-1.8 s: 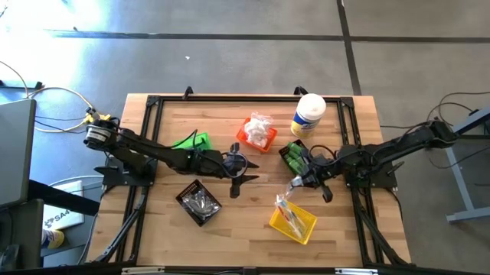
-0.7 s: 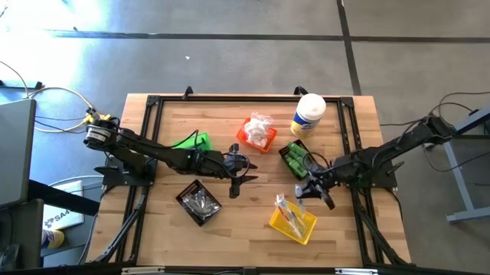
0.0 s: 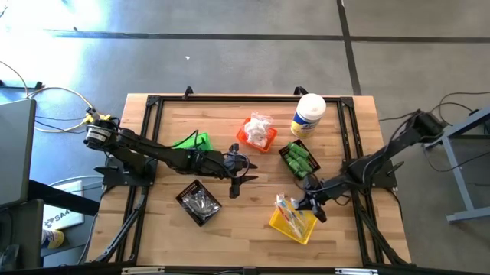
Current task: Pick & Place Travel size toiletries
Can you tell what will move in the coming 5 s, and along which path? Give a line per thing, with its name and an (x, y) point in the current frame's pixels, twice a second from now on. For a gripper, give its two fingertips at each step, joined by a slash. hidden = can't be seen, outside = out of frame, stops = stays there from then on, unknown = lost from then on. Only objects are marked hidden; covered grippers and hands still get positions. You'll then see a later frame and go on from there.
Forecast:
robot's left gripper: (258, 168)/(258, 177) (258, 168)/(258, 177) (258, 168)/(258, 177) (258, 168)/(258, 177) (258, 168)/(258, 177) (256, 169)/(256, 177) (248, 173)/(248, 181) (238, 170)/(237, 179) (230, 171)/(229, 180) (212, 167)/(210, 176) (197, 165)/(194, 174)
robot's right gripper: (296, 208)/(296, 208) (295, 211)/(295, 208) (300, 217)/(298, 211) (303, 221)/(300, 214) (300, 209)/(295, 201) (289, 186)/(287, 183) (285, 176)/(285, 176) (286, 166)/(286, 166) (295, 164)/(295, 164) (305, 162)/(305, 162) (310, 165)/(310, 165)

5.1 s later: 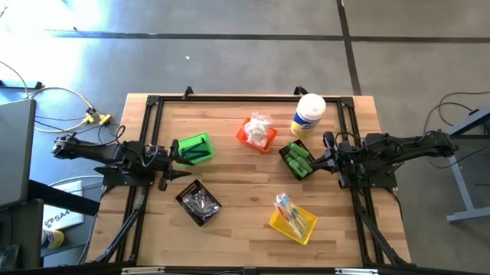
robot's right gripper: (310, 165)/(310, 165) (311, 165)/(311, 165) (312, 164)/(312, 164) (317, 159)/(317, 159) (327, 151)/(327, 151) (331, 153)/(331, 153) (320, 162)/(320, 162) (311, 165)/(311, 165) stops

